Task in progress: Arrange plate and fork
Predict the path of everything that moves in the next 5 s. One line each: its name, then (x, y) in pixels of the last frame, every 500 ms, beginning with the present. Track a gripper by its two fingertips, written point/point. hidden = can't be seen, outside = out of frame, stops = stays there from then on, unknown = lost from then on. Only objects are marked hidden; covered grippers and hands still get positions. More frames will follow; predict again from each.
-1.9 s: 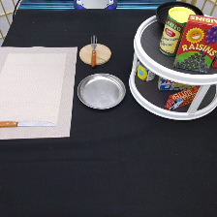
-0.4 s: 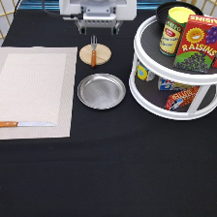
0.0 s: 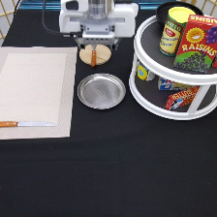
round metal plate: (101, 91) (101, 91) (101, 91) (101, 91) (98, 90) (91, 89) (78, 88) (65, 91) (49, 92) (34, 89) (30, 88)
gripper: (85, 49)/(111, 50) (86, 70)/(111, 70) (86, 80)/(109, 79) (86, 85)/(108, 84) (86, 89)/(108, 87) (78, 89)/(100, 86) (64, 89)/(86, 87) (50, 92)/(73, 91) (35, 92)/(58, 92) (21, 88)/(44, 90) (13, 85)/(36, 87)

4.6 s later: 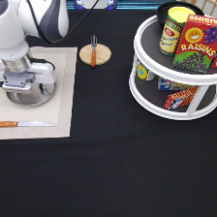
gripper: (19, 87)/(41, 89) (13, 84)/(36, 87) (15, 79)/(40, 81) (21, 64)/(47, 65) (30, 50)/(56, 50) (45, 41)/(71, 41) (60, 34)/(85, 32) (70, 36)/(93, 34) (76, 41)/(98, 38) (79, 48)/(100, 45) (83, 51)/(103, 48)

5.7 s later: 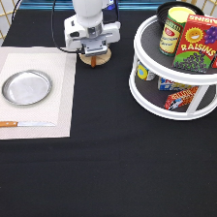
fork with wooden handle: (94, 51) (93, 51) (92, 52) (90, 47) (77, 45) (62, 42) (53, 39) (50, 39) (50, 39) (45, 44) (38, 49)
gripper: (85, 53)/(104, 50) (84, 54)/(101, 53) (90, 55)/(94, 55) (90, 51)/(93, 51) (74, 47)/(77, 47) (56, 43)/(59, 44) (47, 40)/(50, 42) (49, 40)/(51, 42) (49, 40)/(50, 42) (45, 44)/(45, 46) (36, 51)/(36, 53)

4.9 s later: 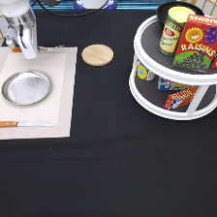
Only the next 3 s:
fork with wooden handle: (38, 49) (37, 51) (40, 53) stops
gripper: (37, 50)/(37, 52) (36, 51)/(36, 53) (39, 54)/(39, 56) (40, 54)/(39, 56) (39, 54)/(39, 57) (39, 50)/(37, 59) (34, 40)/(32, 54)

